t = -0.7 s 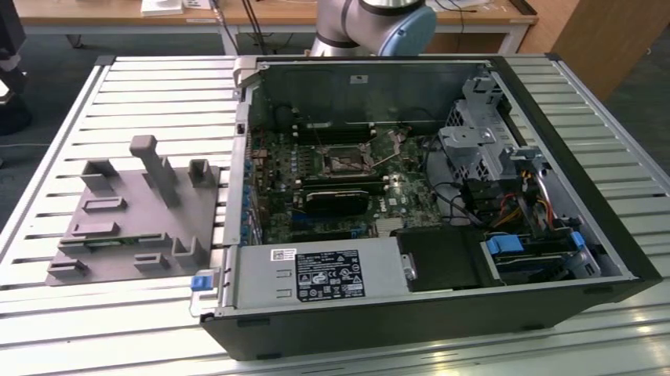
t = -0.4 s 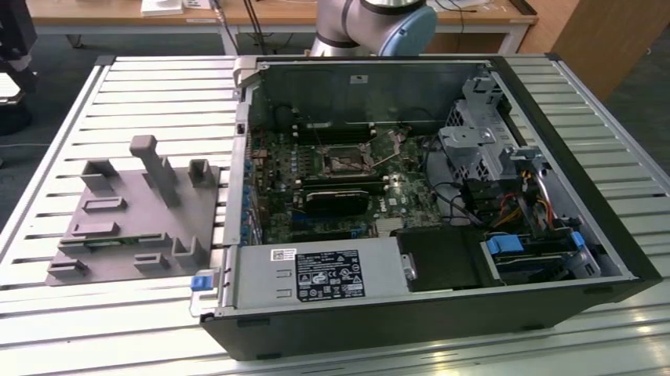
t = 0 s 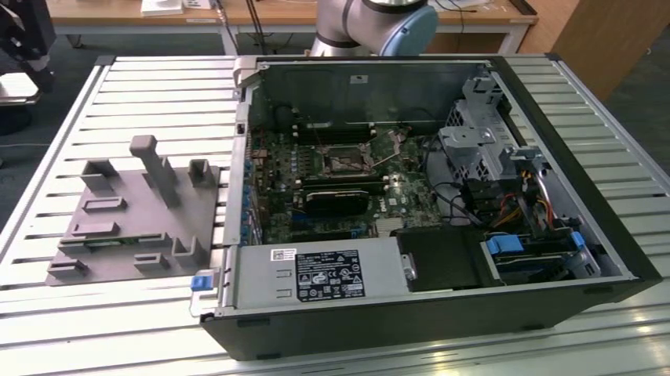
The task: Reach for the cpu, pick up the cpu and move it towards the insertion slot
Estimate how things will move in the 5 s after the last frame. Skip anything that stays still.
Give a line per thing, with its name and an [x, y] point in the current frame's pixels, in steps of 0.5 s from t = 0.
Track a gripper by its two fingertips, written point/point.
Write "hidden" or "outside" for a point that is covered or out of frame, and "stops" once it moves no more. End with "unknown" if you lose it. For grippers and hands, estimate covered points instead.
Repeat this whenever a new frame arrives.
silver square CPU chip: [16, 89] [37, 89] [59, 88] [79, 87] [100, 86] [121, 85] [140, 82] [160, 82] [181, 81] [202, 80] [215, 79]
black two-finger gripper: [0, 91]/[45, 87] [16, 91]/[68, 87] [34, 91]/[90, 88] [55, 90]/[110, 87] [77, 89]/[130, 86] [98, 88]/[150, 86] [118, 86]/[167, 84] [139, 85]/[187, 83] [159, 84]/[207, 82] [179, 84]/[227, 81] [193, 83]/[240, 80]

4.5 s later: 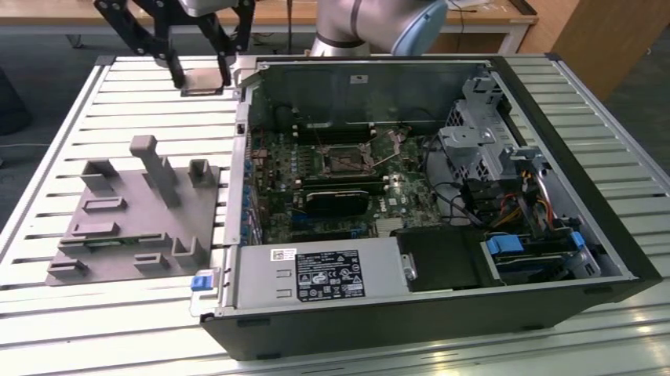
silver square CPU chip: [202, 80] [215, 79] [229, 78] [242, 77] [255, 76] [273, 75] [291, 74] [309, 74] [326, 73] [340, 73] [353, 73]
black two-finger gripper: [179, 84]/[227, 81] [193, 83]/[240, 80] [206, 81]/[253, 79] [220, 80]/[266, 78] [233, 79]/[278, 77] [252, 79]/[296, 77] [270, 78]/[313, 76] [288, 78]/[331, 76] [306, 78]/[347, 76] [321, 78]/[361, 76] [334, 77]/[373, 75]

